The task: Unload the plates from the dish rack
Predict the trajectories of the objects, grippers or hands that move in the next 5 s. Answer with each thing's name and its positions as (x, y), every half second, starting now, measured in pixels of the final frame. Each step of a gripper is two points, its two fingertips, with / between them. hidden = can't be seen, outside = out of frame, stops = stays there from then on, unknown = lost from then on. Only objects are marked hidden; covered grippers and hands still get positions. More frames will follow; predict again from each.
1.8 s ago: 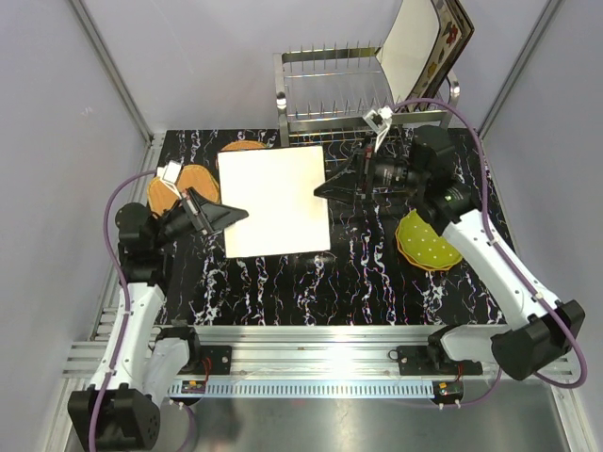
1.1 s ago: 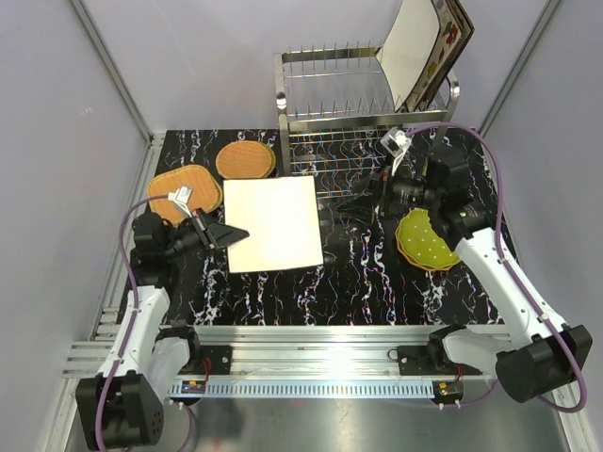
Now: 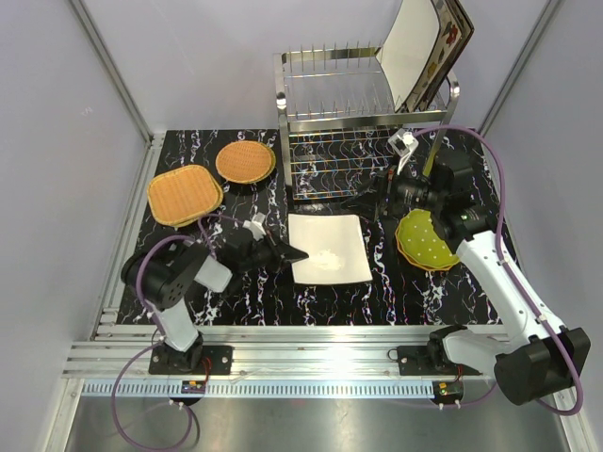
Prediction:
plain white square plate: (329, 249) (348, 247) stops
robot's left gripper: (307, 254)/(307, 254) (325, 252)/(326, 251) (321, 257)/(333, 248) (304, 255)/(324, 250) (280, 237)/(306, 237) (225, 224)/(258, 223) (202, 233)/(236, 228) (197, 238)/(230, 230) stops
robot's right gripper: (342, 204)/(357, 189) (343, 205)/(358, 189) (344, 203)/(360, 188) (348, 193)/(365, 176) (364, 138)/(393, 126) (390, 69)/(428, 72) (396, 58)/(431, 68) (396, 52)/(429, 65) (395, 47)/(428, 58) (399, 53)/(419, 57) (407, 60)/(412, 61)

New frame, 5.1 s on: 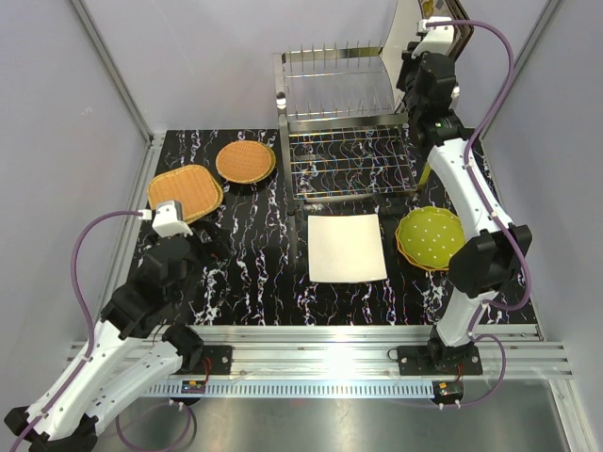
dark-rimmed white square plate: (404, 40) (403, 39) (403, 32) (402, 27) (397, 26) (385, 39) (372, 59) (356, 100) (346, 148) (316, 198) (308, 200)
robot's left gripper: (194, 239)/(227, 230) (193, 237)/(225, 228) (193, 237)/(226, 228) (199, 234)/(230, 226) (206, 225)/(236, 220) (217, 216)/(244, 216) (226, 211)/(250, 215) (238, 206)/(258, 212) (248, 196)/(256, 203) (266, 202)/(271, 206) (272, 207)/(274, 211)
robot's right gripper: (407, 59)/(412, 60) (406, 54)/(411, 54) (415, 32)/(420, 32) (409, 34)/(415, 34) (401, 33)/(406, 34) (386, 48)/(390, 49) (376, 68)/(379, 68) (364, 116)/(367, 116) (359, 162)/(360, 161) (333, 206)/(334, 204) (325, 208)/(326, 206)

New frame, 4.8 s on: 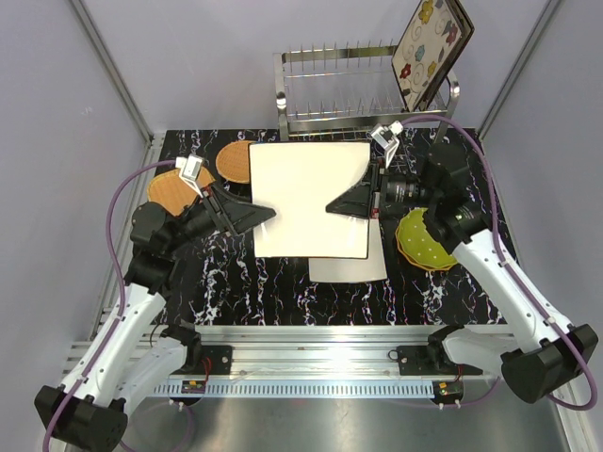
dark-rimmed white square plate: (310, 200) (305, 201) (304, 204) (303, 218) (303, 229) (311, 235) (327, 242) (342, 247) (348, 247) stops
robot's left gripper: (271, 206)/(274, 209) (274, 208)/(276, 211) (277, 212)/(277, 212) (276, 226)/(277, 226) (276, 235)/(276, 235) (281, 238)/(281, 237) (307, 246)/(307, 246) (320, 250)/(320, 249) (327, 251)/(328, 250) stops
robot's right gripper: (327, 207)/(327, 205) (322, 208)/(323, 206) (321, 211)/(322, 210) (321, 214)/(327, 201) (342, 215)/(357, 199) (353, 212)/(369, 196) (357, 208)/(375, 193) (358, 208)/(376, 195) (358, 209)/(376, 196) stops

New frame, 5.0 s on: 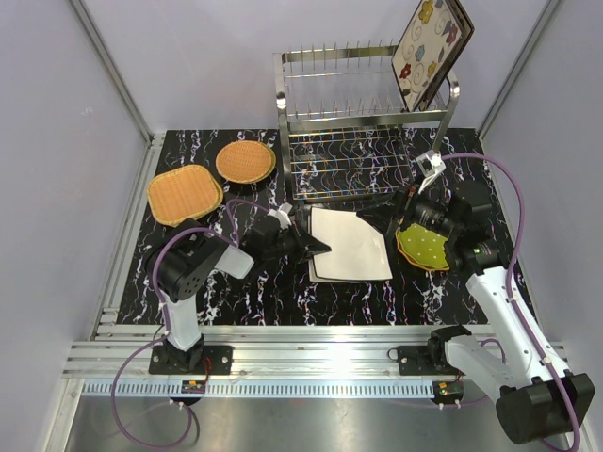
robot's left gripper: (329, 248)/(330, 248) (328, 249)/(334, 243) (320, 253)/(333, 244) (317, 251)/(334, 244) (311, 249)/(331, 245) (300, 251)/(322, 249) (293, 239)/(317, 238) (255, 221)/(289, 220) (211, 227)/(245, 220) (201, 240)/(235, 231) (198, 242)/(232, 232)
robot's right gripper: (359, 211)/(377, 200) (360, 211)/(377, 200) (360, 212)/(378, 201) (361, 213)/(379, 203) (361, 213)/(379, 203) (361, 214)/(379, 203) (363, 215)/(382, 202) (376, 157)/(404, 147) (402, 74)/(432, 85) (409, 78)/(439, 91) (401, 72)/(433, 83)

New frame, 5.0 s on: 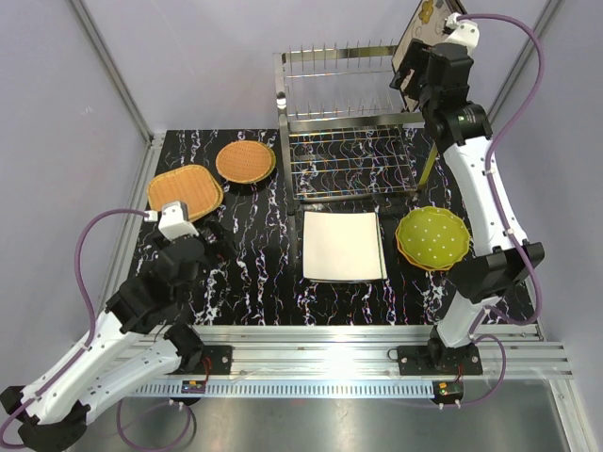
floral square plate: (426, 48) (422, 46) (416, 44) (410, 42) (412, 37) (414, 27) (406, 24) (389, 36) (372, 52) (355, 100) (342, 152)
robot's left gripper: (198, 242)/(231, 232) (194, 245)/(227, 234) (189, 248)/(222, 236) (187, 248)/(219, 236) (186, 248)/(218, 235) (186, 246)/(219, 234) (195, 235)/(227, 229) (204, 230)/(234, 229) (221, 225)/(247, 231) (239, 219)/(262, 230) (257, 213)/(274, 227)
robot's right gripper: (401, 71)/(433, 82) (403, 67)/(431, 72) (418, 70)/(422, 70) (416, 66)/(419, 66) (418, 56)/(421, 56) (423, 31)/(427, 30) (407, 46)/(410, 46) (396, 46)/(398, 47) (379, 78)/(380, 78) (371, 128)/(372, 128) (363, 176)/(364, 175)

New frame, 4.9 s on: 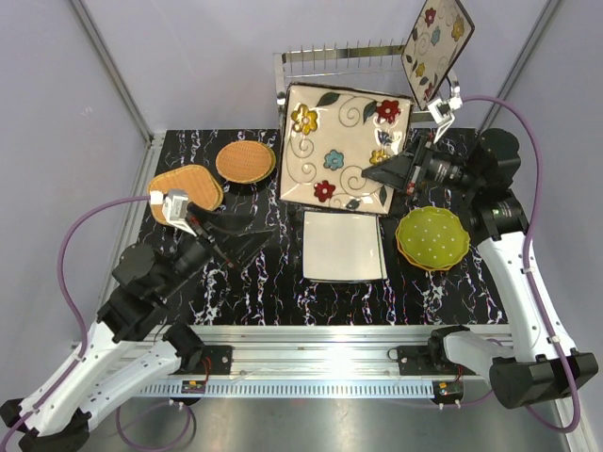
floral square plate: (344, 148) (330, 183) (319, 200) (315, 214) (313, 235) (317, 247) (325, 247) (336, 244) (343, 240) stops
robot's left gripper: (254, 215)/(272, 230) (274, 206)/(280, 210) (286, 206)/(288, 209) (289, 211)/(289, 211) (288, 239)/(288, 239) (291, 247)/(291, 247) (301, 248)/(301, 248) (315, 243)/(315, 243) (323, 240)/(323, 239) (319, 244)/(329, 237) (304, 241)/(325, 234)
robot's right gripper: (364, 170)/(365, 169) (357, 200)/(357, 199) (344, 213)/(344, 212) (340, 216)/(341, 214) (341, 218)/(355, 207) (356, 207)/(376, 194) (357, 209)/(377, 197) (359, 208)/(379, 197) stops

